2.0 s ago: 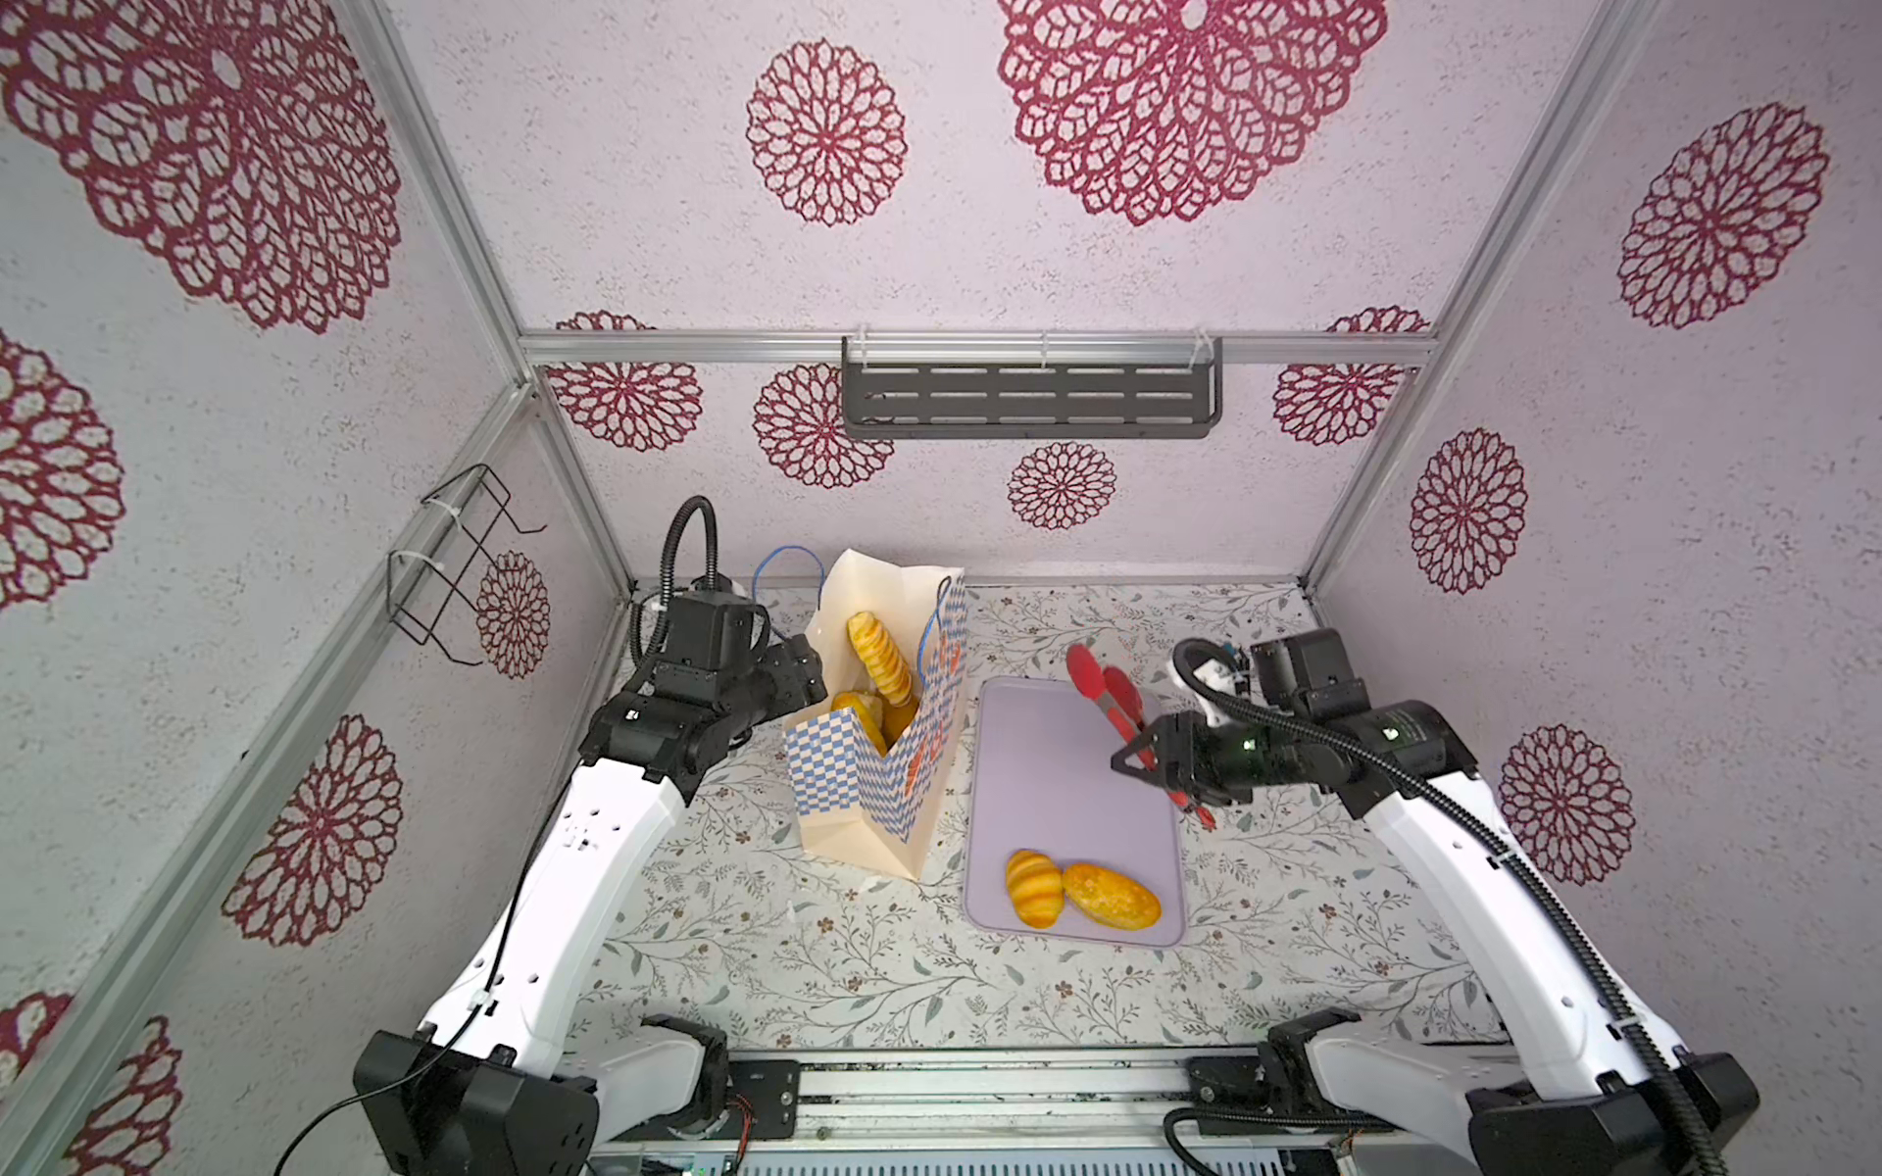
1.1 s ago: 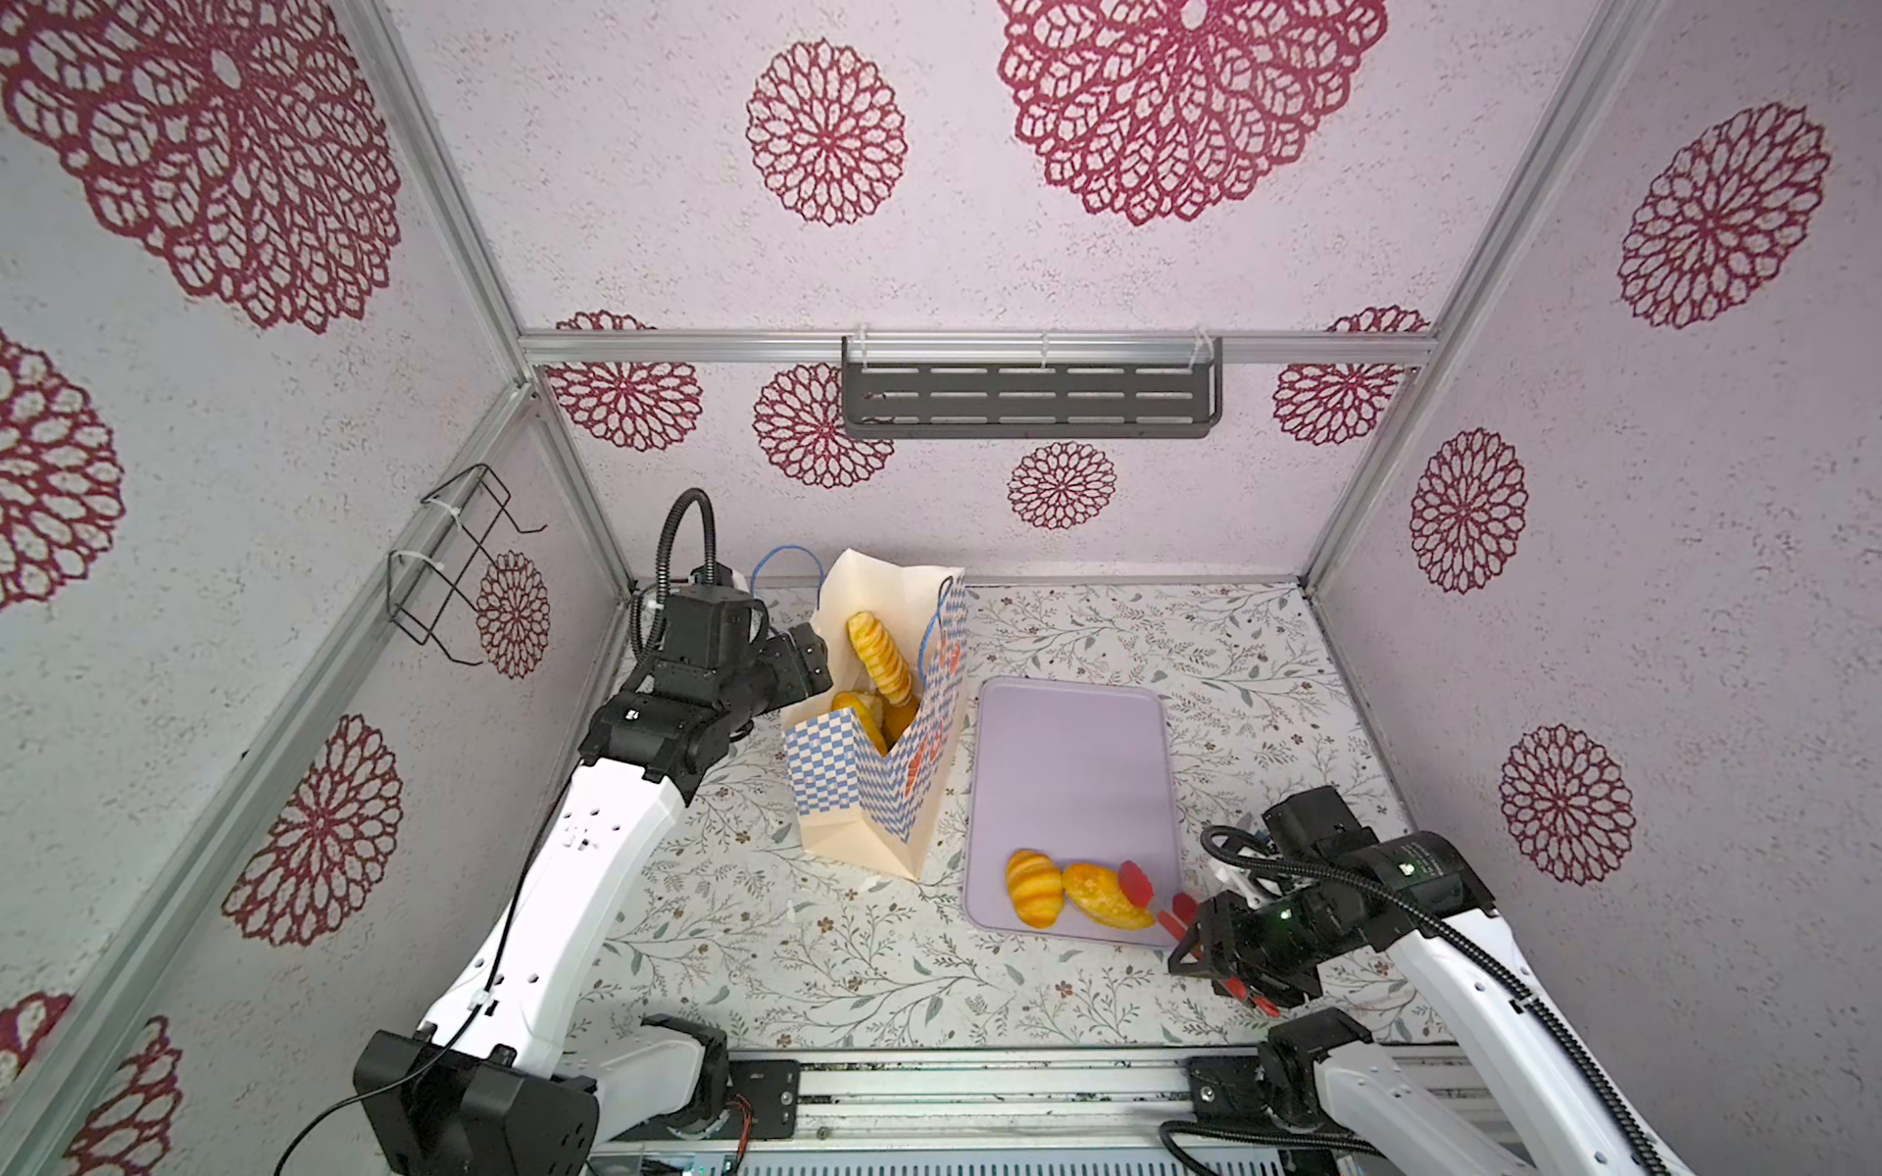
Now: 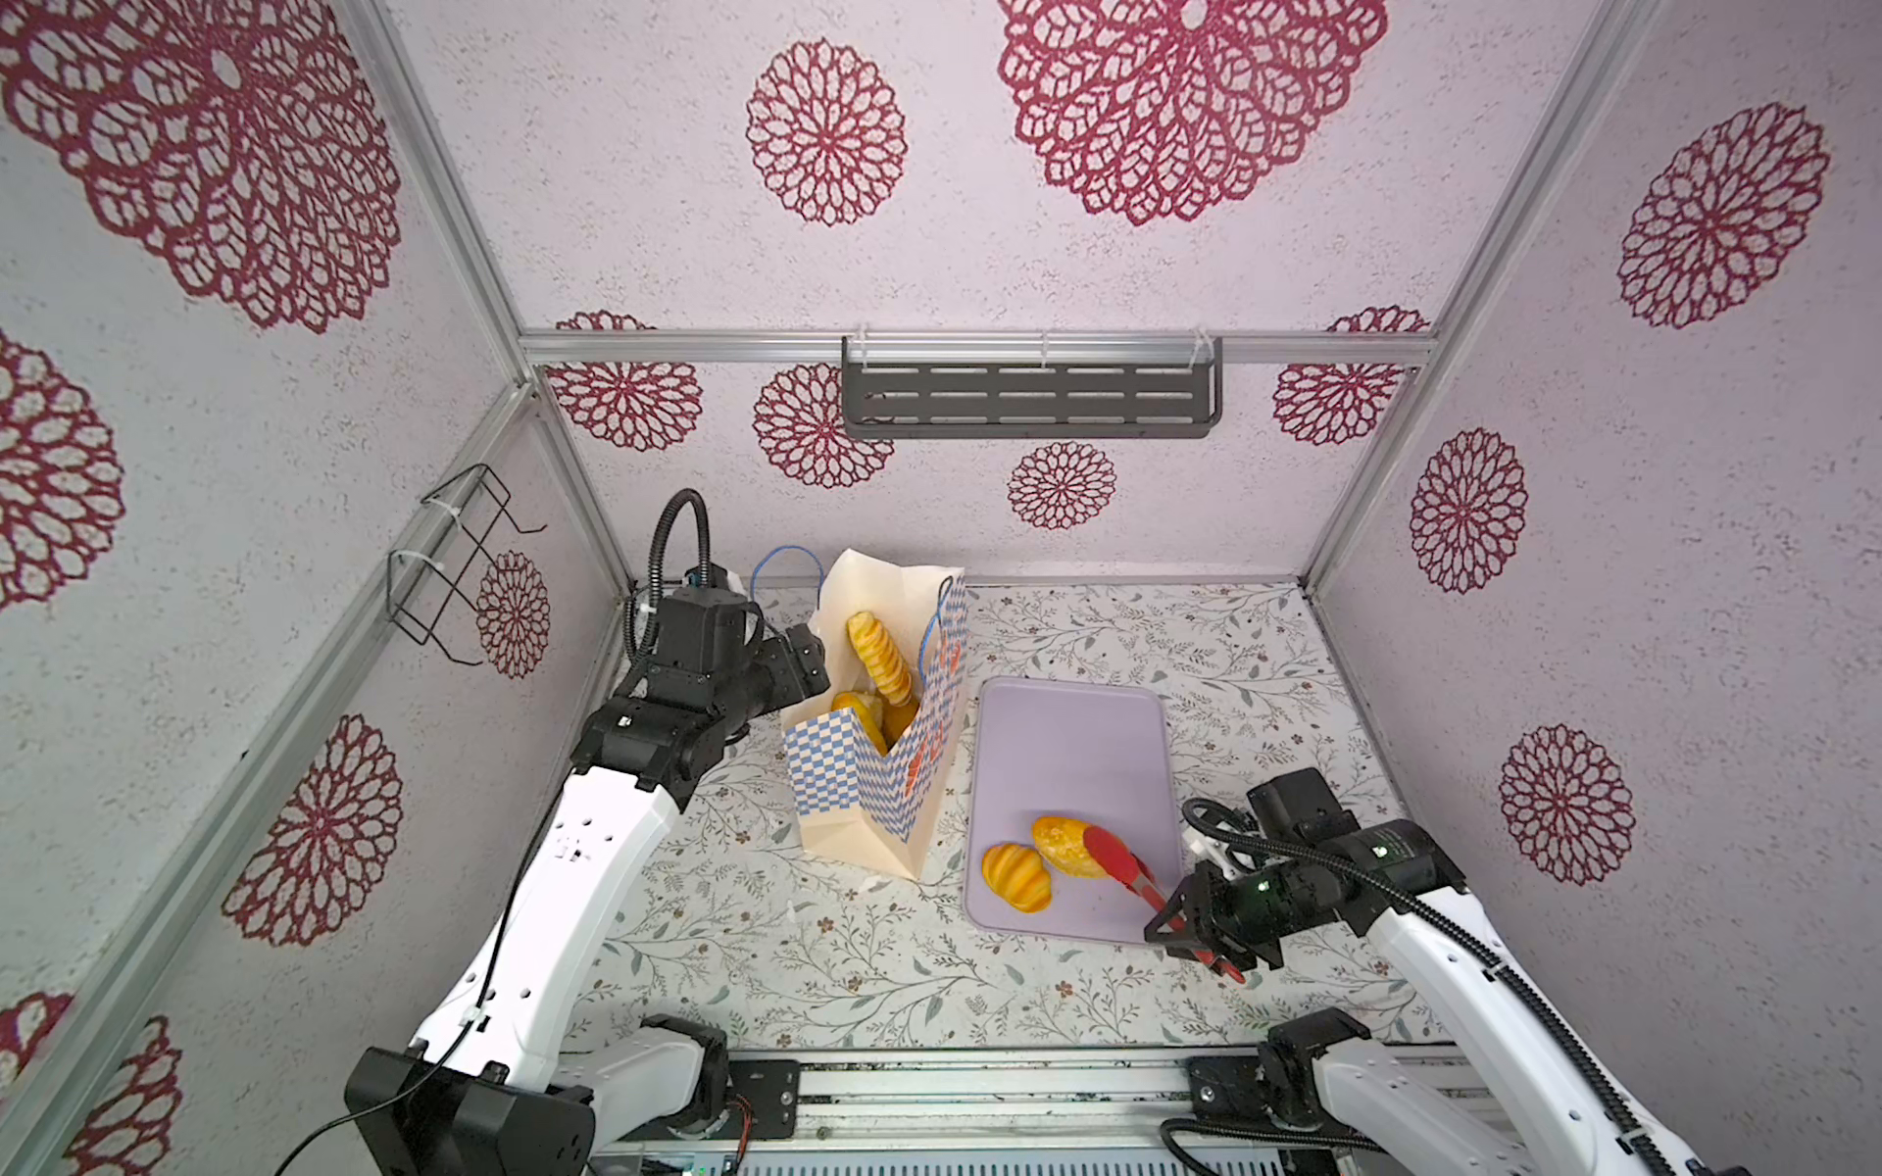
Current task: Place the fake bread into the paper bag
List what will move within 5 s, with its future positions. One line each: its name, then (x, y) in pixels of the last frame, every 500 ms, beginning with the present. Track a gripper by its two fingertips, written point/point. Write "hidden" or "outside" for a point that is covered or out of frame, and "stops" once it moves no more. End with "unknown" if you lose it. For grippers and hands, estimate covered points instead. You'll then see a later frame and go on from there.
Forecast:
red tongs: (1159, 897) (1156, 838) (1138, 699) (1068, 555) (1015, 568) (1011, 577) (1039, 584) (1068, 591) (1097, 663) (1108, 779) (1091, 896)
oval bread loaf: (1073, 847) (1070, 782) (1059, 629) (988, 482) (917, 512) (890, 559) (893, 617) (896, 676) (897, 700) stops
robot's right gripper: (1146, 936)/(1166, 949) (1147, 878)/(1164, 888) (1137, 732)/(1154, 740) (1041, 583)/(1056, 588) (1001, 604)/(1015, 601) (1003, 648)/(1019, 643) (1010, 655)/(1036, 643) (1023, 645)/(1054, 633) (1101, 689)/(1137, 686) (1086, 832)/(1120, 829) (1089, 947)/(1130, 931)

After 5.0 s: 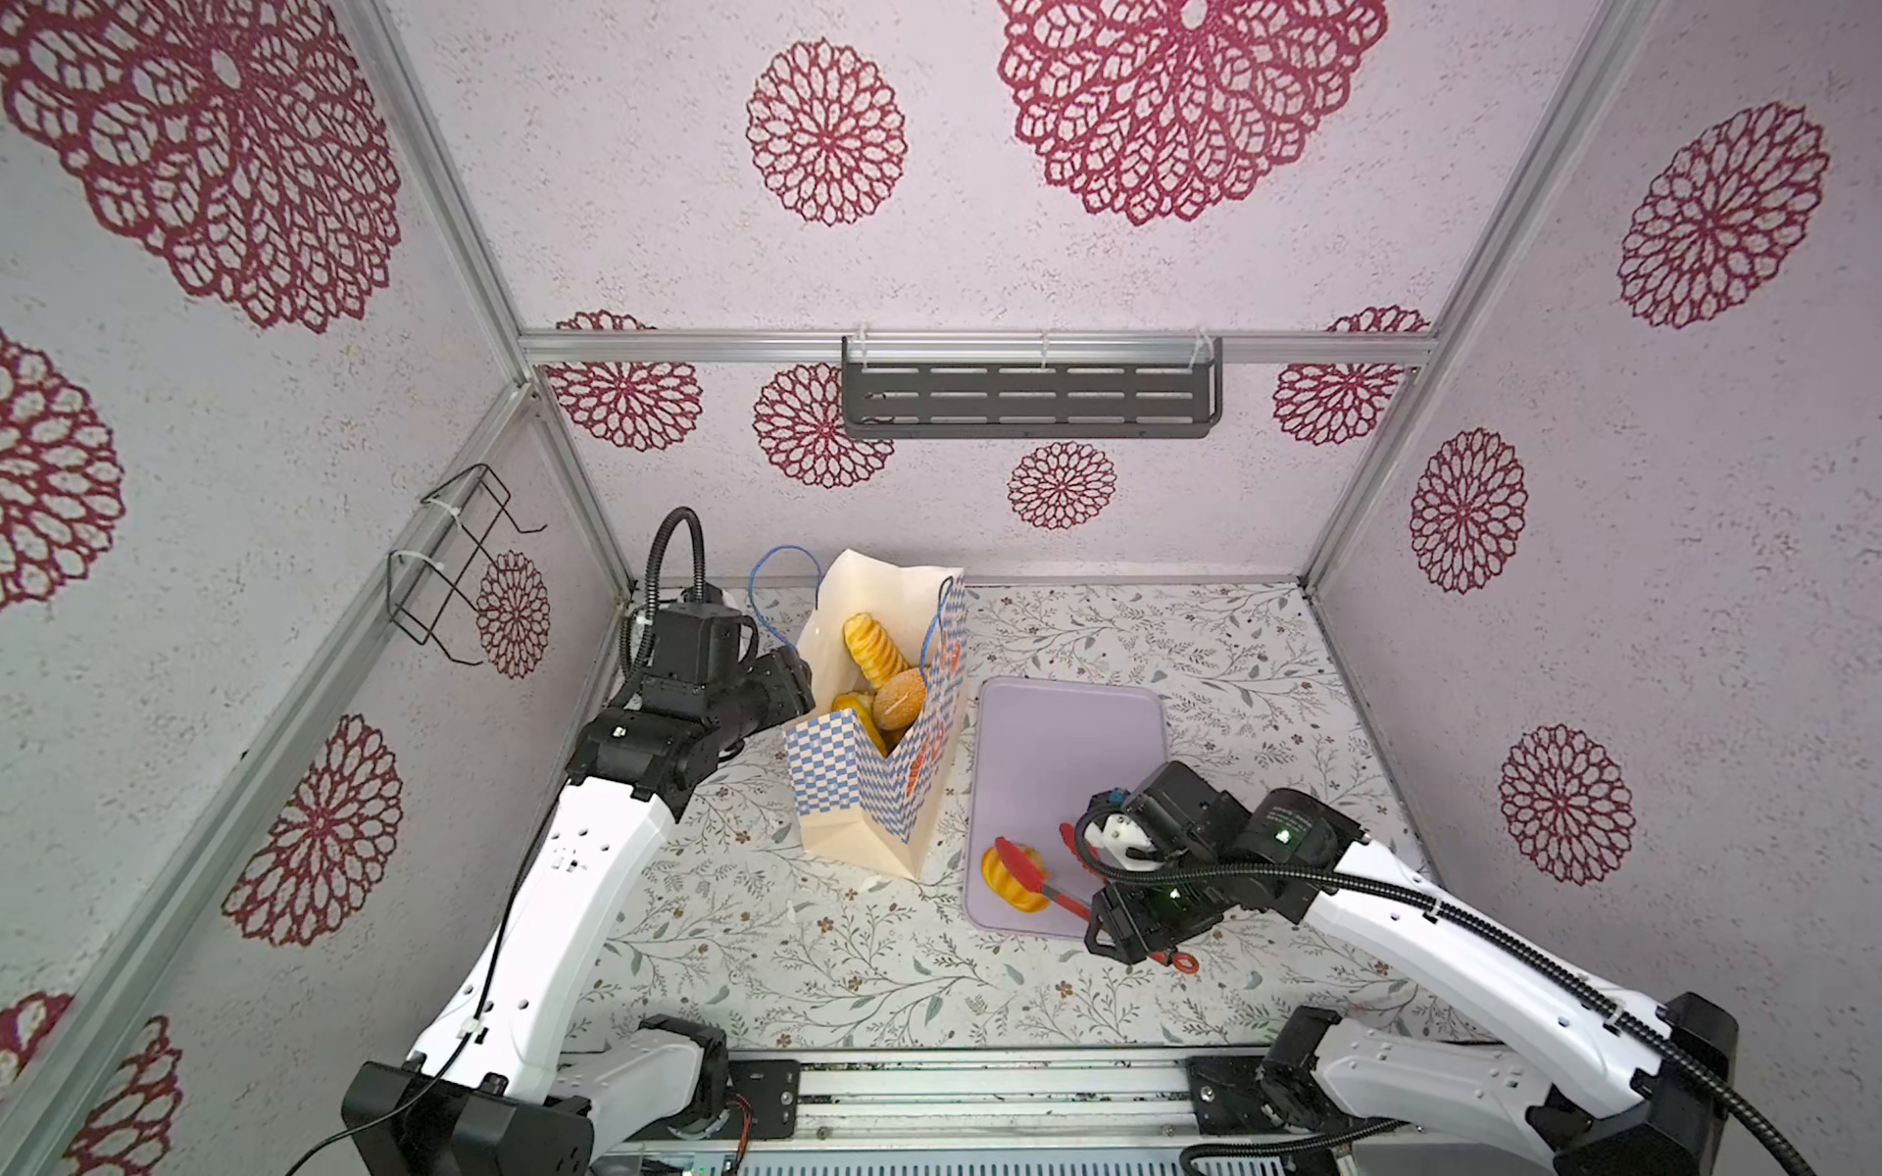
red tongs: (1091, 897) (1091, 926) (1082, 923) (1084, 906) (1100, 833) (1112, 710) (1045, 605) (978, 577) (973, 623) (970, 606) (1118, 544)
ridged bread roll: (1015, 876) (1015, 876) (1017, 873) (1021, 854) (1046, 769) (1067, 631) (987, 530) (902, 510) (897, 573) (841, 709) (850, 717)
robot's left gripper: (756, 691)/(807, 670) (756, 692)/(807, 671) (755, 694)/(807, 672) (755, 694)/(807, 673) (755, 693)/(807, 672) (744, 687)/(798, 665) (737, 691)/(791, 669) (736, 692)/(791, 670) (735, 692)/(790, 670) (732, 693)/(787, 670) (715, 694)/(772, 670)
robot's right gripper: (1089, 947)/(1130, 931) (1086, 972)/(1129, 946) (1085, 970)/(1124, 944) (1088, 954)/(1118, 935) (1106, 875)/(1137, 865) (1113, 747)/(1145, 745) (1037, 636)/(1063, 633) (980, 627)/(999, 623) (977, 671)/(1000, 667) (975, 654)/(1002, 648) (1099, 596)/(1131, 598)

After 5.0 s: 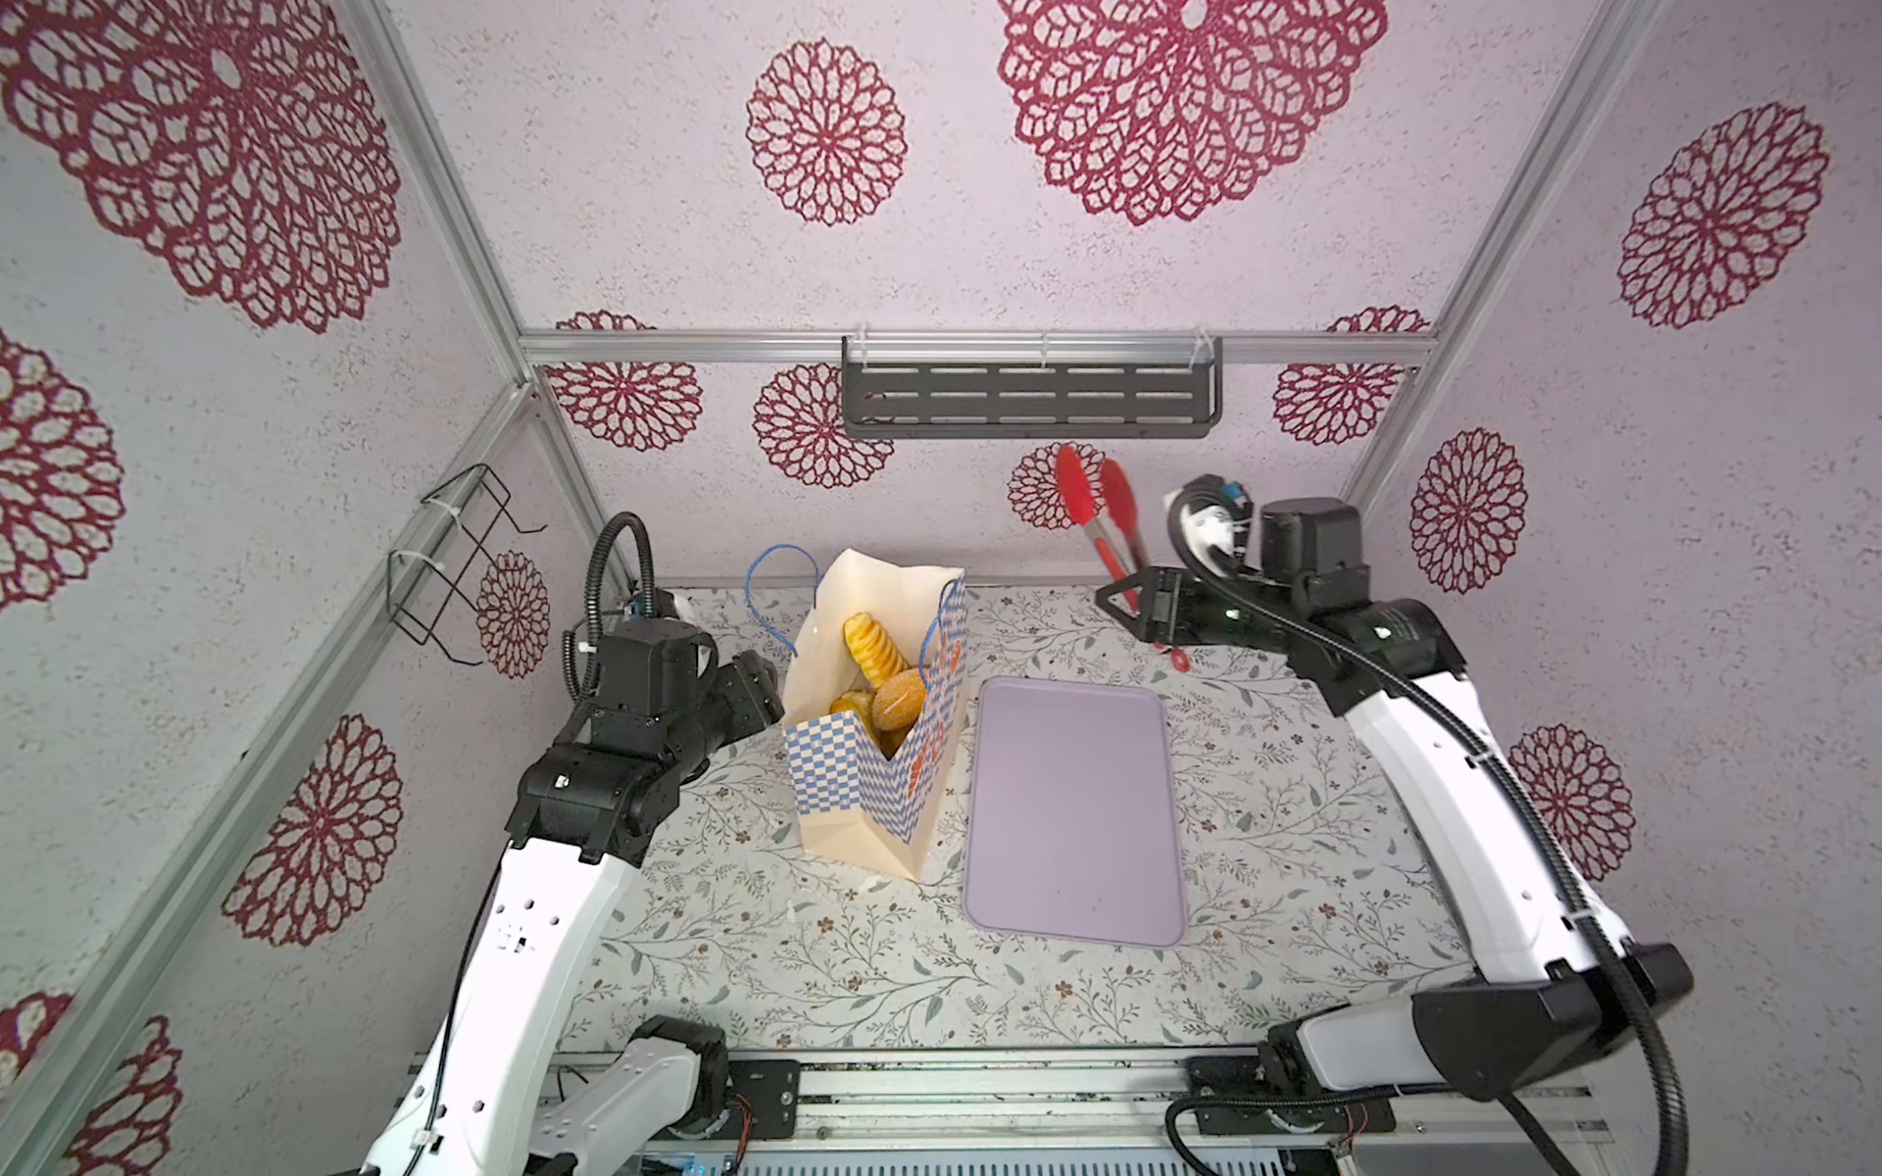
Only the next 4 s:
red tongs: (1118, 544) (1210, 666) (1250, 733) (1255, 764) stops
robot's left gripper: (715, 694)/(772, 670) (705, 702)/(758, 675) (704, 716)/(755, 688) (700, 724)/(751, 694) (655, 711)/(726, 668) (605, 715)/(684, 677) (626, 762)/(697, 730) (630, 774)/(702, 746) (624, 741)/(696, 711)
robot's right gripper: (1100, 596)/(1131, 598) (1224, 736)/(1262, 749) (1237, 768)/(1282, 783) (1228, 784)/(1285, 807) (1271, 693)/(1344, 729) (1312, 685)/(1387, 725) (1258, 715)/(1336, 738) (1226, 758)/(1302, 774) (1228, 743)/(1304, 760)

